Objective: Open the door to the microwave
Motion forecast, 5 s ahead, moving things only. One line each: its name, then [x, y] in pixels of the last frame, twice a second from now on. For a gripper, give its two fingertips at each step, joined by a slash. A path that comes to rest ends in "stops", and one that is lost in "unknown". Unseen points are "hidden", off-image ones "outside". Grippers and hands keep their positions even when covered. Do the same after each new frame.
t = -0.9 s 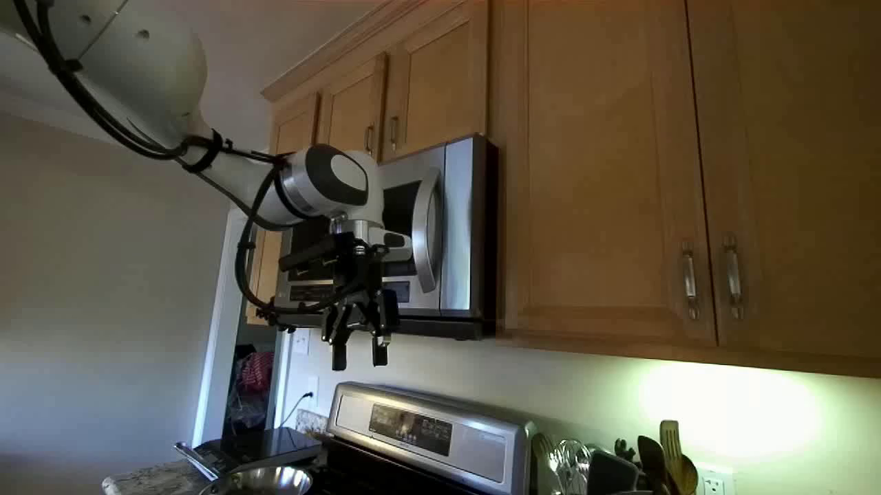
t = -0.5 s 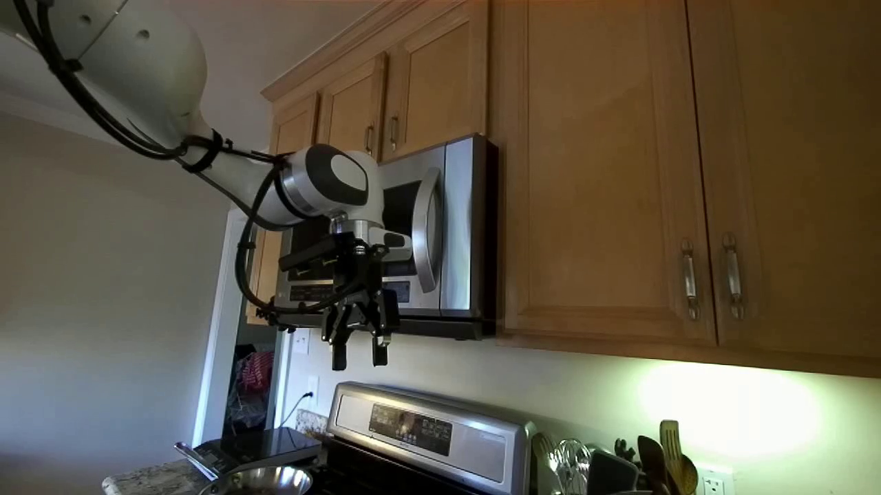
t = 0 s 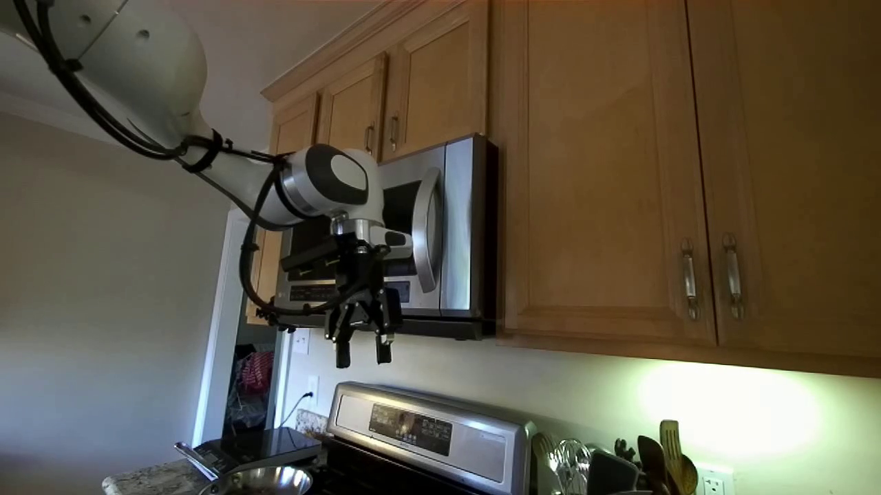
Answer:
stainless steel microwave door: [359, 239] [359, 239] [359, 239] [359, 239] [359, 239] [359, 239] [359, 239] [359, 239] [358, 238] [353, 236] [337, 233]
black two-finger gripper: [343, 367]/[384, 363] [362, 344]/[403, 336] [374, 324]/[413, 314] [381, 305]/[418, 294] [388, 286]/[424, 275] [402, 251]/[435, 240] [417, 243]/[447, 233] [424, 243]/[443, 238] [420, 242]/[435, 238] [409, 239]/[420, 236] [369, 238]/[382, 233]

